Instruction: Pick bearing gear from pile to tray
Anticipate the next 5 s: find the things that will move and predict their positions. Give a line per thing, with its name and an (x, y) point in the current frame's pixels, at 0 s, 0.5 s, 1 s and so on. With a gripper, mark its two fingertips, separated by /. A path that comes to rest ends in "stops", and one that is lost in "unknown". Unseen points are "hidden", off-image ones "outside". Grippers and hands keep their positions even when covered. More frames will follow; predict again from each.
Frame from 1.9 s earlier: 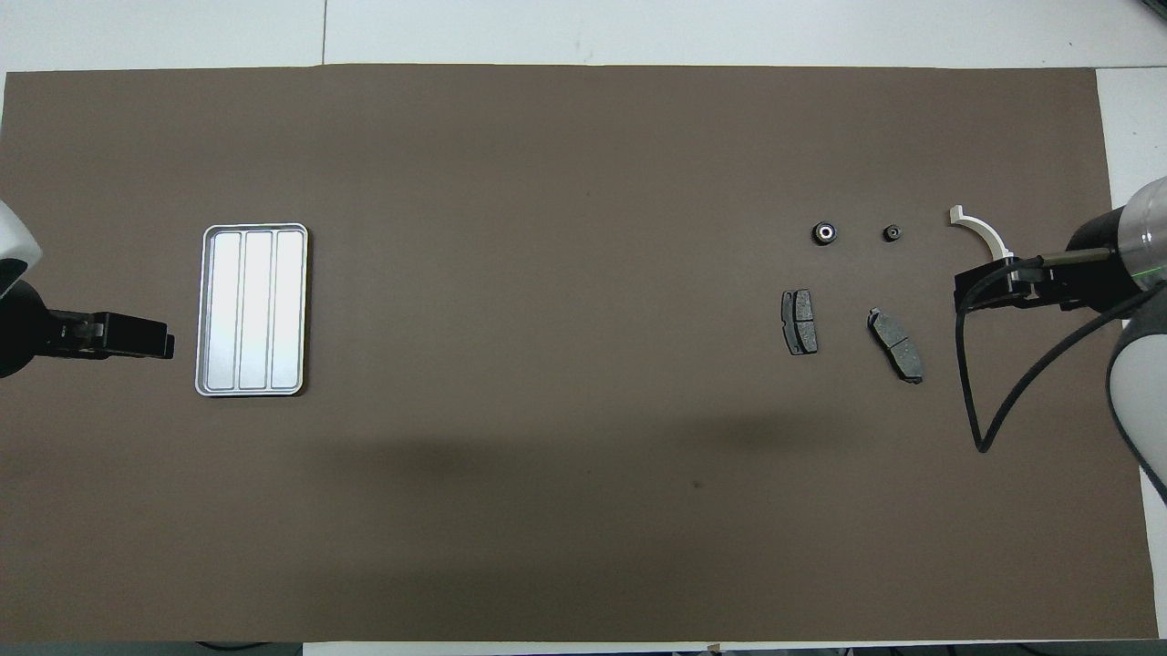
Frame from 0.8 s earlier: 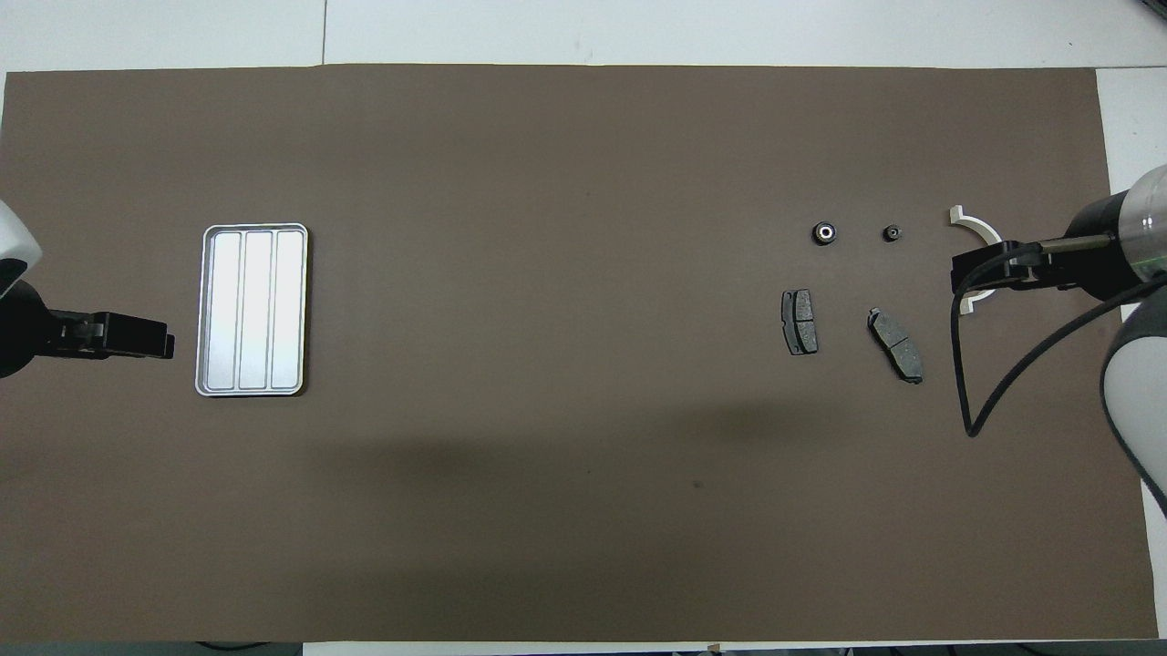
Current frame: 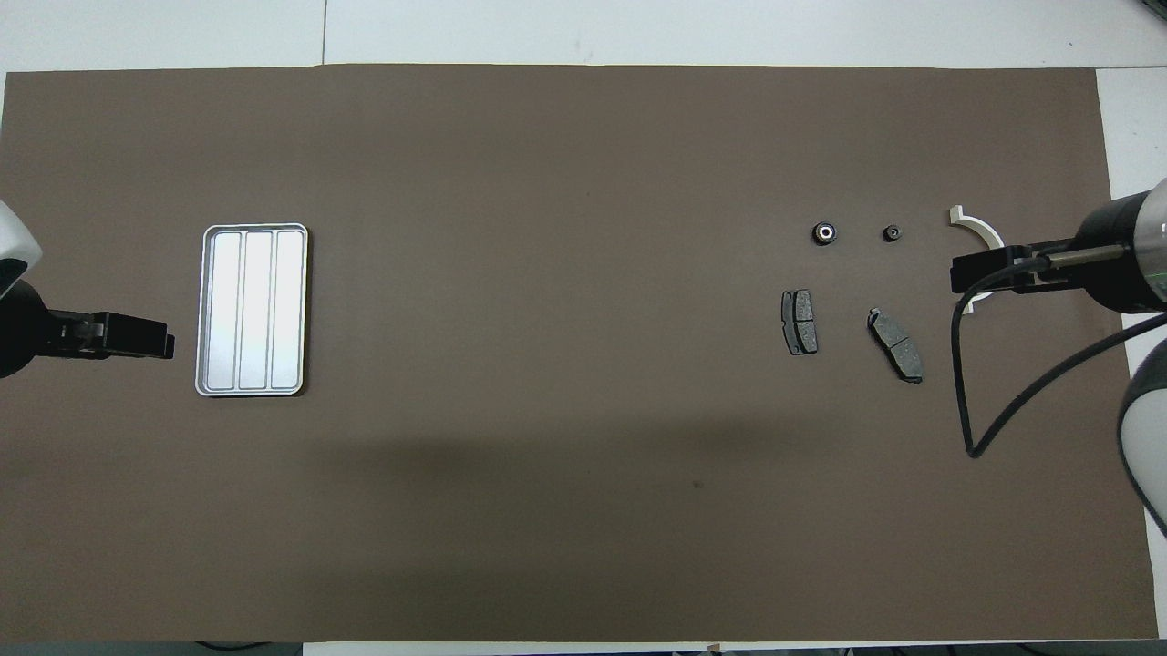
robot's right gripper: (1060, 273)/(957, 279) (1109, 274)/(1000, 278) (1110, 274)/(1001, 278) (1110, 274)/(1001, 278) (1110, 274)/(1001, 278) (1110, 274)/(1001, 278) (1126, 276)/(1015, 279) (1128, 277)/(1017, 280) (1111, 298)/(1003, 298) (1081, 323)/(978, 307) (999, 295)/(913, 276)

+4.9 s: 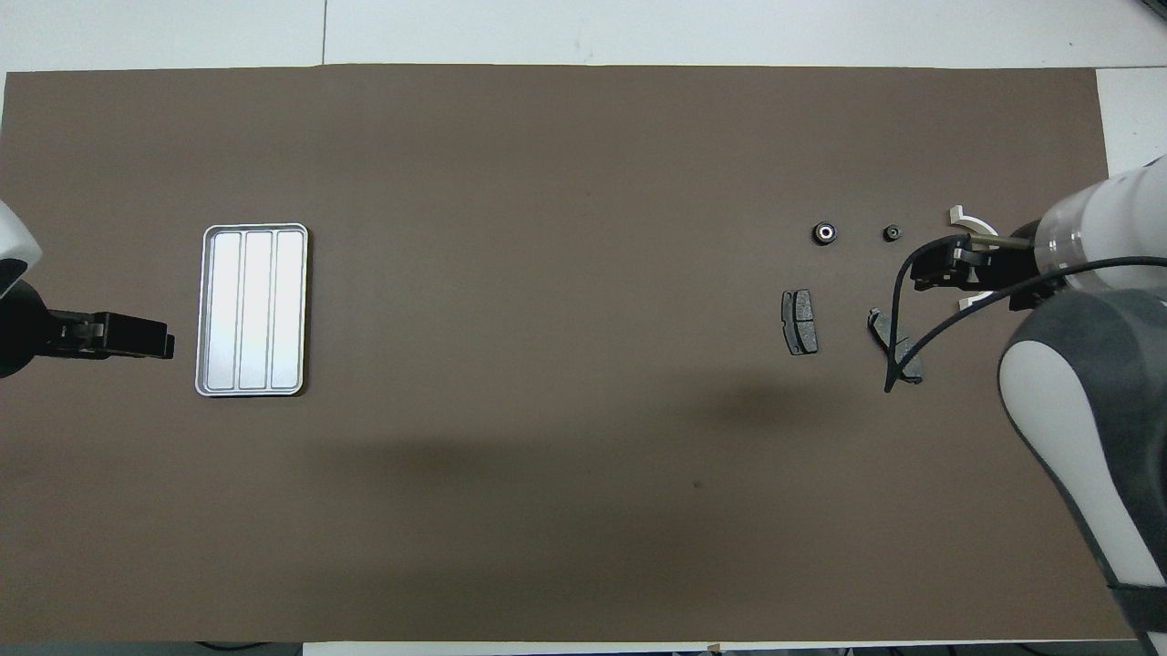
robot's right gripper: (1011, 300)/(923, 282) (918, 275)/(849, 248) (883, 265)/(821, 241) (864, 247)/(807, 218) (849, 246)/(795, 217) (849, 245)/(801, 217) (847, 243)/(810, 220) (832, 236)/(813, 223) (831, 237)/(811, 225) (848, 228)/(825, 217) (833, 243)/(805, 234)

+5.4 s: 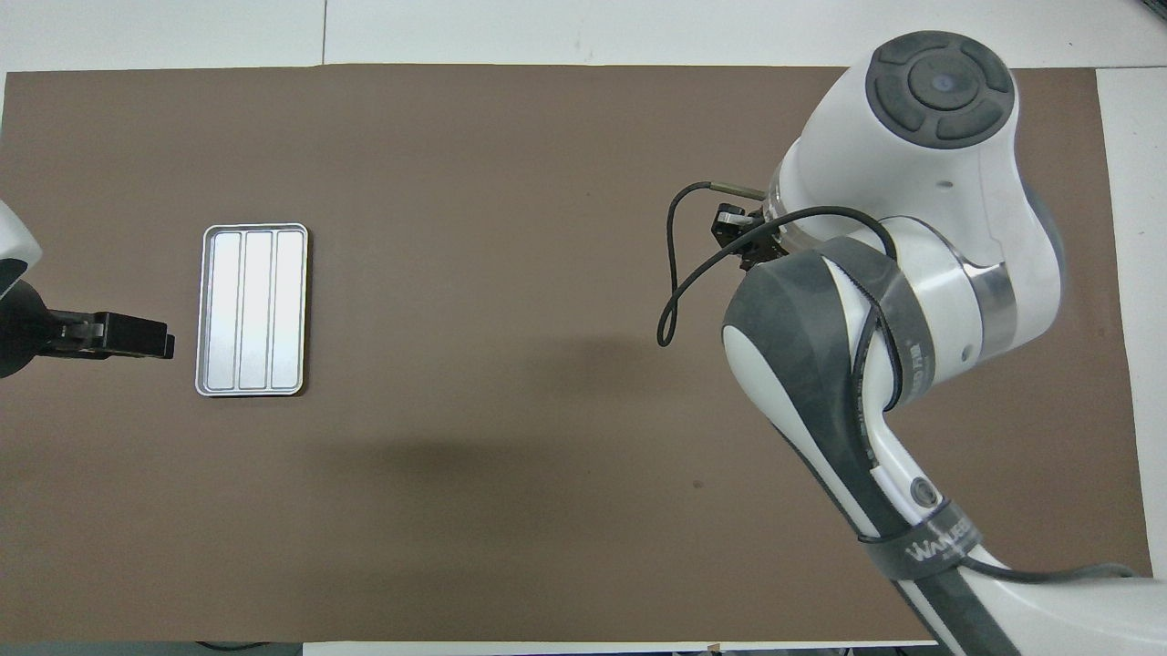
larger black bearing gear: hidden (695, 295) hidden hidden hidden hidden hidden hidden hidden (556, 346) (556, 346)
robot's left gripper: (162, 344)/(66, 345) (162, 344)/(66, 345) (162, 344)/(66, 345) (162, 344)/(66, 345) (162, 344)/(66, 345) (166, 363)/(70, 364) (165, 367)/(69, 369) (157, 366)/(57, 371) (292, 333)/(197, 340) (485, 316)/(408, 328) (559, 304)/(493, 317)
robot's right gripper: (780, 270)/(750, 260) (664, 322)/(636, 308) (602, 347)/(576, 335) (579, 356)/(556, 345) (569, 355)/(548, 344) (569, 348)/(549, 337) (578, 346)/(548, 329) (642, 295)/(586, 261) (792, 237)/(719, 214) (909, 211)/(832, 199) (945, 214)/(873, 200)

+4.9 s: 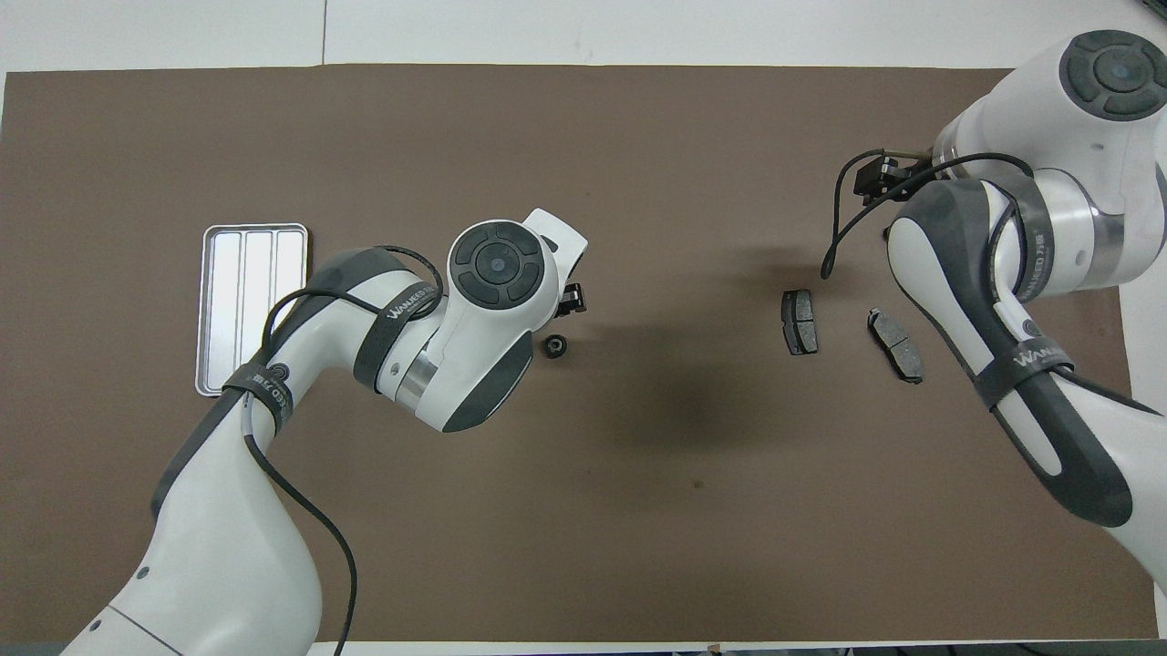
larger black bearing gear: (556, 346) (556, 346) hidden hidden hidden hidden hidden hidden (194, 291) (243, 323) (253, 341)
robot's left gripper: (557, 306)/(491, 318) (570, 299)/(505, 311) (575, 318)/(512, 329) (580, 331)/(518, 342) (577, 340)/(516, 350) (550, 332)/(527, 336) (506, 274)/(481, 278) (262, 251)/(230, 250) (216, 281)/(189, 277) (256, 317)/(232, 313) (267, 334)/(244, 331)
robot's right gripper: (942, 212)/(869, 199) (958, 220)/(890, 203) (936, 228)/(874, 210) (921, 228)/(866, 210) (916, 232)/(862, 213) (913, 232)/(864, 215) (903, 228)/(870, 216) (892, 224)/(880, 220) (891, 226)/(878, 222) (892, 220)/(879, 216) (864, 226)/(848, 223)

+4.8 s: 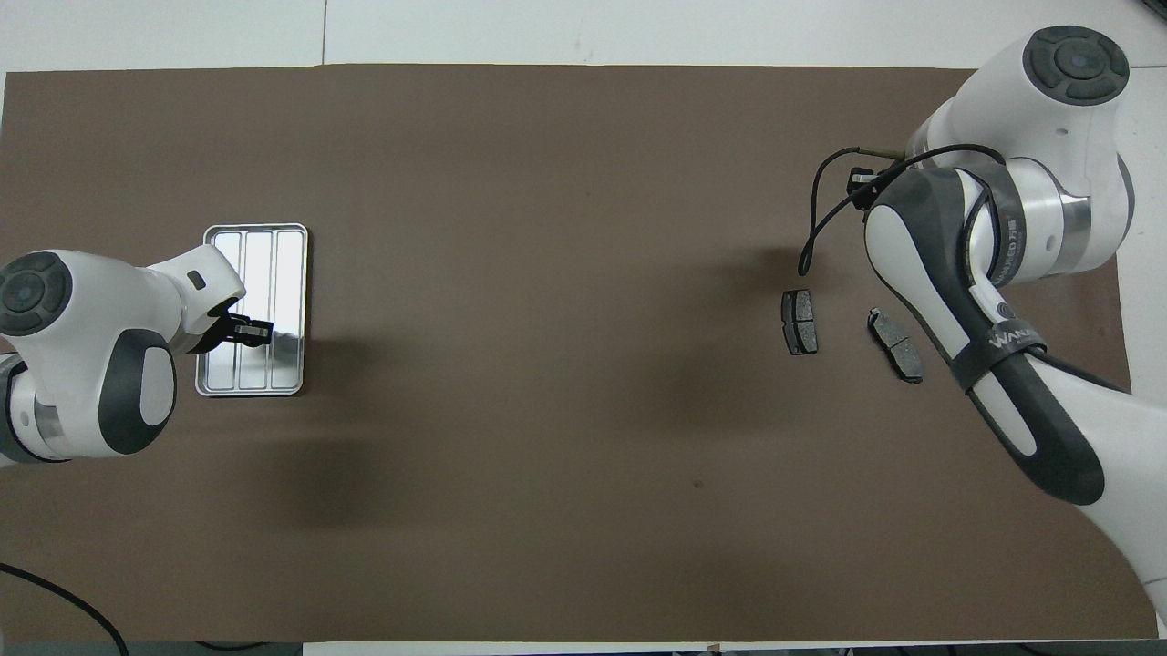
robot's left gripper: (263, 330)/(240, 327) (267, 342)/(244, 339) (273, 344)/(227, 338) (238, 279)/(169, 275) (228, 251)/(158, 250) (239, 244)/(170, 247) (257, 251)/(189, 254) (277, 251)/(209, 258) (393, 270)/(326, 285) (525, 309)/(458, 329) (580, 315)/(515, 332)
robot's right gripper: (882, 220)/(867, 217) (796, 244)/(779, 239) (667, 287)/(653, 278) (608, 309)/(595, 300) (574, 329)/(563, 321) (574, 328)/(563, 320) (575, 327)/(563, 318) (616, 317)/(569, 278) (728, 265)/(666, 228) (876, 229)/(798, 210) (947, 216)/(864, 206)

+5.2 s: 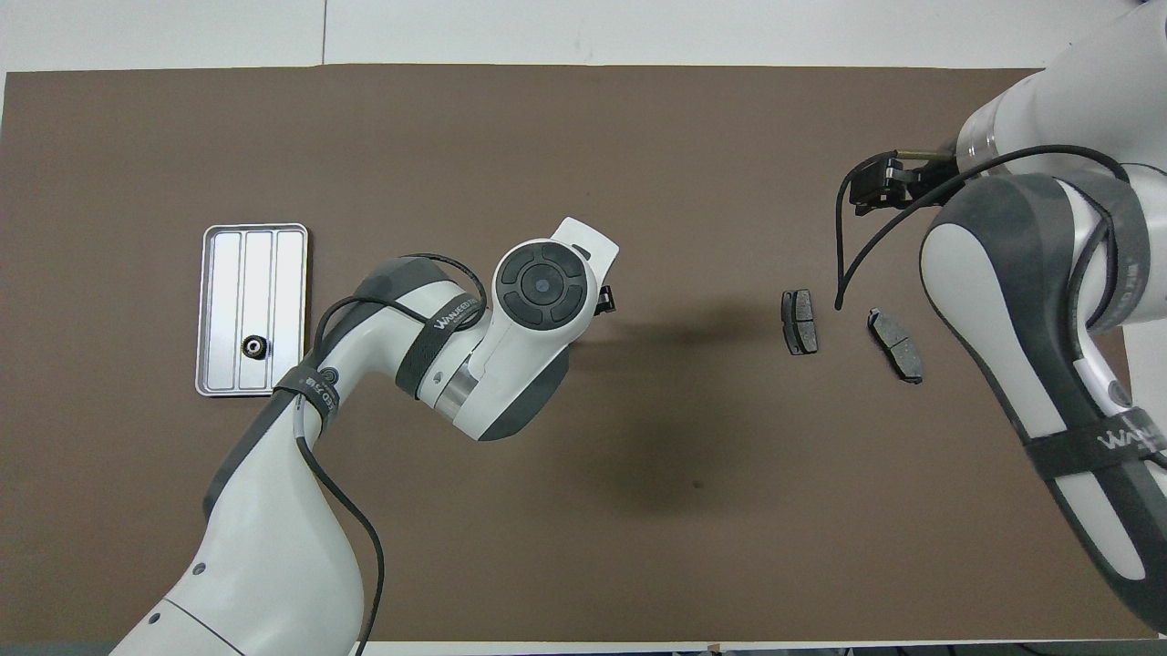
smaller black bearing gear: hidden hidden hidden hidden hidden hidden hidden hidden (217, 230) (238, 244) (228, 248)
robot's left gripper: (586, 306)/(522, 322) (579, 303)/(516, 318) (576, 318)/(513, 331) (577, 323)/(515, 334) (582, 326)/(520, 337) (571, 327)/(535, 334) (560, 320)/(544, 323) (460, 249)/(442, 251) (250, 224)/(231, 223) (243, 240)/(225, 239) (224, 245)/(207, 244)
robot's right gripper: (944, 216)/(862, 207) (945, 217)/(863, 208) (955, 218)/(871, 208) (1009, 239)/(914, 245) (1060, 306)/(957, 319) (1062, 322)/(963, 334) (1050, 307)/(954, 319) (1050, 303)/(953, 315) (1062, 289)/(962, 301) stops

